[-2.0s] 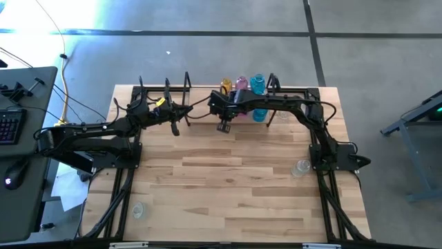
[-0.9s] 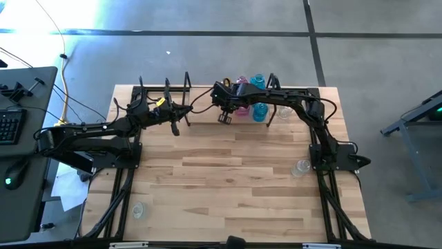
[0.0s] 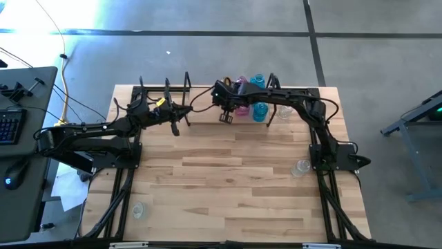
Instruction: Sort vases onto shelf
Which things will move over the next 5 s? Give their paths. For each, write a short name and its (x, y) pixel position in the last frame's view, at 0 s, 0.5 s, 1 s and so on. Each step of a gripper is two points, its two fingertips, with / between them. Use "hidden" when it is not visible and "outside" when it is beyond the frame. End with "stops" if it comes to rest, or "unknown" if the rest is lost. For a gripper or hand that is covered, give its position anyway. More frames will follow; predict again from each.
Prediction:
amber glass vase: hidden hidden hidden hidden hidden (164, 111) (164, 111) (164, 111) (164, 111) (159, 110) (171, 119)
robot's left gripper: (194, 108)/(194, 108) (194, 113)/(194, 113) (188, 114)/(188, 114) (166, 108)/(166, 108) (161, 106)/(163, 110) (159, 105)/(161, 112) (157, 107)/(159, 113) (158, 105)/(160, 110) (159, 105)/(161, 109) (156, 108)/(156, 109) (152, 121)/(152, 121)
robot's right gripper: (224, 105)/(224, 105) (210, 118)/(210, 118) (214, 130)/(214, 130) (231, 133)/(231, 133) (234, 139)/(234, 139) (233, 144)/(233, 144) (233, 144)/(233, 144) (233, 144)/(233, 144) (233, 144)/(233, 144) (233, 148)/(233, 148) (233, 148)/(233, 148)

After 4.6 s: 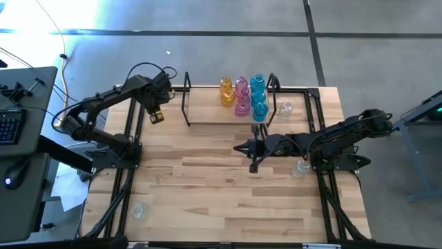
amber glass vase: (158, 109) (174, 122) (190, 134) (207, 146) (204, 145) stops
robot's left gripper: (153, 109)/(153, 110) (155, 127)/(155, 127) (185, 151)/(185, 151) (202, 143)/(202, 144) (204, 139)/(203, 143) (203, 138)/(203, 139) (201, 136)/(201, 136) (194, 131)/(194, 131) stops
robot's right gripper: (233, 148)/(233, 148) (233, 148)/(233, 148) (234, 151)/(234, 151) (236, 155)/(236, 155) (236, 155)/(236, 155) (236, 151)/(236, 151) (227, 145)/(227, 143) (205, 148)/(211, 135) (200, 143)/(206, 131) (199, 147)/(203, 137) (197, 146)/(201, 135)

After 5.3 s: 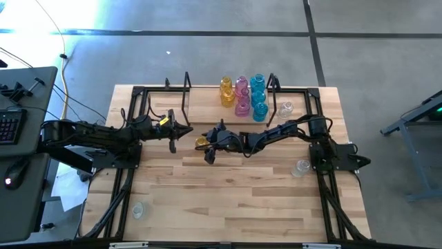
amber glass vase: (202, 143) (206, 132) (211, 122) (221, 110) (224, 109) (225, 109) stops
robot's right gripper: (197, 145)/(201, 135) (199, 143)/(201, 138) (206, 121)/(209, 117) (216, 108)/(220, 104) (220, 106)/(224, 102) (220, 107)/(225, 103) (220, 107)/(225, 103) (220, 109)/(227, 103) (220, 109)/(228, 102) stops

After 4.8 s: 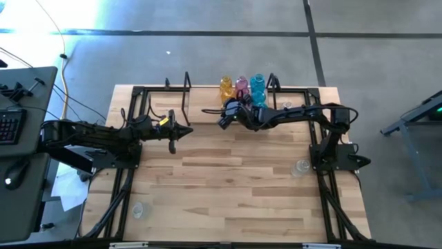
robot's right gripper: (221, 108)/(229, 101) (219, 103)/(226, 95) (226, 116)/(226, 115) (225, 125)/(225, 125) (250, 153)/(250, 153) (299, 168)/(304, 166) (302, 167)/(313, 163) (295, 166)/(301, 163) (284, 164)/(287, 162) (240, 147)/(242, 143) (216, 142)/(217, 138)

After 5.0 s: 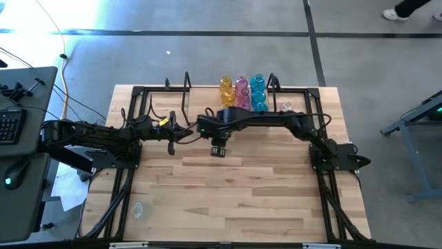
robot's left gripper: (194, 132)/(194, 132) (194, 132)/(194, 132) (194, 132)/(194, 132) (194, 132)/(194, 132) (194, 134)/(194, 134) (196, 139)/(196, 139) (203, 137)/(204, 143) (212, 131)/(215, 142) (216, 131)/(219, 142) (216, 133)/(219, 142) (217, 135)/(218, 140)
robot's right gripper: (216, 142)/(217, 138) (214, 141)/(215, 136) (211, 142)/(212, 134) (215, 141)/(215, 131) (223, 146)/(223, 145) (232, 150)/(232, 150) (240, 145)/(240, 145) stops

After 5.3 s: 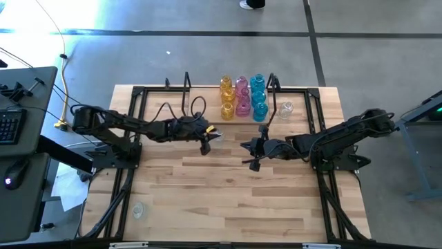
clear glass vase: (218, 137) (222, 142) (222, 142) (222, 142) (222, 142) (221, 141) (216, 128) (209, 105) (211, 93) stops
robot's left gripper: (219, 131)/(220, 135) (211, 120)/(211, 120) (217, 128)/(219, 134) (220, 130)/(222, 140) (224, 132)/(226, 142) (225, 135)/(225, 140) (218, 123)/(220, 128) (205, 89)/(208, 93) (209, 79)/(213, 82) stops

